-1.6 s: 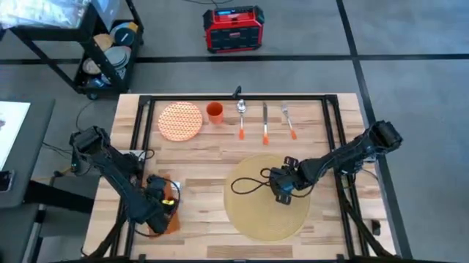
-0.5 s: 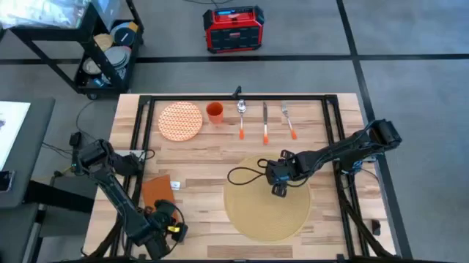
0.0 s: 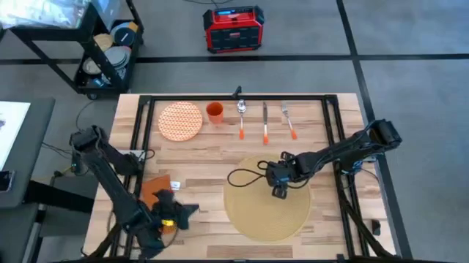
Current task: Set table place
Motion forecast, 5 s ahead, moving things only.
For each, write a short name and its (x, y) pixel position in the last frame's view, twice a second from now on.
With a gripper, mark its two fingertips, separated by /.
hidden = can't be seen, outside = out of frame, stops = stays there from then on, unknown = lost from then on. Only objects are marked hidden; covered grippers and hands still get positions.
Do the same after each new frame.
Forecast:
orange cloth napkin: (160, 205) (160, 205) (160, 205) (160, 205) (161, 206) (161, 206) (154, 201) stops
left gripper: (198, 208)/(199, 205) (177, 218)/(179, 214) (162, 224)/(166, 219) (160, 219)/(164, 215) (161, 210)/(165, 207) (160, 207)/(164, 204) (157, 202)/(160, 200) (158, 202)/(161, 200) (185, 187)/(186, 183) (212, 131)/(212, 129) (191, 115)/(189, 111)
right gripper: (276, 186)/(274, 180) (274, 187)/(273, 182) (273, 188)/(272, 183) (273, 190)/(272, 184) (274, 192)/(273, 187) (274, 192)/(273, 186) (275, 192)/(273, 187) (274, 188)/(273, 183) (273, 188)/(272, 183) (267, 165)/(268, 159) (275, 131)/(281, 127)

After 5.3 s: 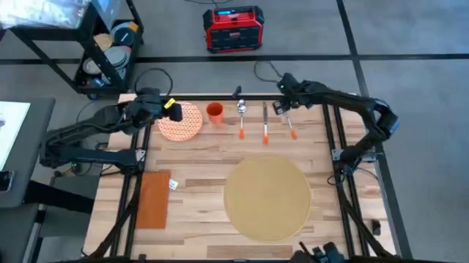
fork with orange handle: (289, 121) (289, 121) (289, 121) (285, 124) (279, 130) (273, 136) (274, 136) (276, 137) (274, 142) (263, 152) (236, 167)
left gripper: (178, 105)/(175, 101) (179, 109)/(176, 105) (179, 110)/(176, 106) (178, 112)/(176, 108) (177, 115)/(175, 111) (177, 118)/(174, 114) (177, 120)/(175, 117) (178, 123)/(176, 119) (176, 123)/(174, 120) (170, 124)/(168, 121) (158, 126)/(156, 123)
right gripper: (279, 111)/(289, 107) (281, 117)/(292, 113) (284, 121)/(292, 119) (282, 126)/(288, 125) (276, 133)/(282, 132) (270, 139)/(275, 139) (272, 138)/(277, 138) (274, 137)/(278, 138) (272, 143)/(277, 144) (261, 153)/(265, 153) (234, 168)/(239, 168)

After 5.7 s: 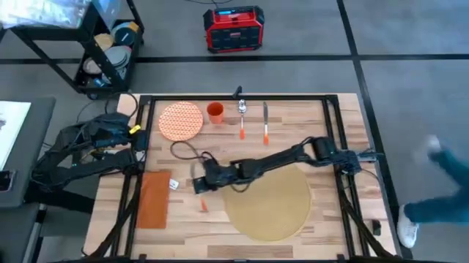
left gripper: (142, 129)/(140, 126) (142, 133)/(140, 129) (145, 133)/(143, 129) (153, 136)/(151, 133) (166, 149)/(166, 145) (173, 184)/(176, 181) (181, 196)/(188, 192) (198, 196)/(206, 187) (208, 198)/(215, 187) stops
right gripper: (197, 190)/(202, 188) (194, 195)/(198, 194) (199, 192)/(204, 191) (201, 190)/(208, 187) (223, 175)/(230, 169) (270, 160)/(272, 152) (282, 165)/(284, 156) (280, 168)/(283, 160) stops

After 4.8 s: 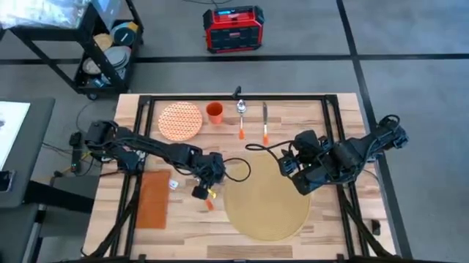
fork with orange handle: (202, 188) (202, 188) (202, 188) (202, 188) (202, 188) (200, 188) (180, 195) (143, 207) (149, 203) (153, 202) (155, 200)
left gripper: (215, 197)/(218, 187) (205, 195)/(212, 186) (200, 194)/(209, 188) (200, 194)/(208, 190) (201, 192)/(205, 190) (199, 192)/(203, 190) (177, 197)/(182, 197) (141, 208)/(145, 209) (147, 205)/(151, 205) (151, 203)/(155, 204) (152, 202)/(157, 203)
right gripper: (281, 170)/(284, 161) (281, 170)/(284, 161) (281, 170)/(284, 162) (281, 171)/(284, 162) (281, 171)/(283, 162) (280, 172)/(282, 163) (279, 175)/(281, 166) (278, 180)/(281, 171) stops

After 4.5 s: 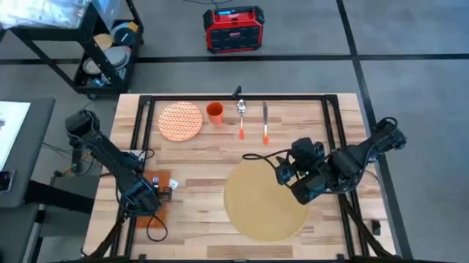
knife with orange handle: (265, 123) (265, 123) (265, 123) (265, 123) (265, 123) (265, 123) (265, 123) (265, 123) (266, 126) (267, 136) (270, 141)
left gripper: (151, 203)/(155, 204) (152, 202)/(157, 203) (150, 202)/(161, 203) (155, 195)/(167, 197) (175, 163)/(181, 161) (192, 121)/(189, 113) (192, 112)/(187, 105) (199, 109)/(192, 103) (200, 109)/(193, 102) (201, 108)/(195, 102) (218, 126)/(215, 121)
right gripper: (278, 180)/(281, 171) (278, 180)/(281, 171) (278, 180)/(281, 171) (278, 180)/(281, 171) (275, 166)/(278, 157) (268, 133)/(274, 127) (263, 113)/(274, 110) (259, 121)/(270, 118) (263, 128)/(269, 127) (266, 139)/(270, 137) (269, 144)/(273, 142)

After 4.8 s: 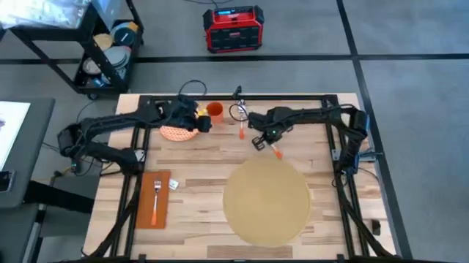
knife with orange handle: (269, 141) (271, 141) (272, 141) (270, 140) (267, 140) (268, 141) (270, 145) (273, 148) stops
left gripper: (207, 115)/(203, 109) (235, 143)/(233, 139) (254, 168)/(253, 164) (257, 179)/(257, 176) (256, 177)/(256, 174) (256, 174)/(256, 171) stops
right gripper: (268, 144)/(272, 142) (271, 144)/(274, 142) (272, 143)/(275, 141) (270, 143)/(273, 140) (267, 144)/(271, 140) (268, 145)/(271, 141) (270, 148)/(274, 145) (272, 151)/(276, 149) stops

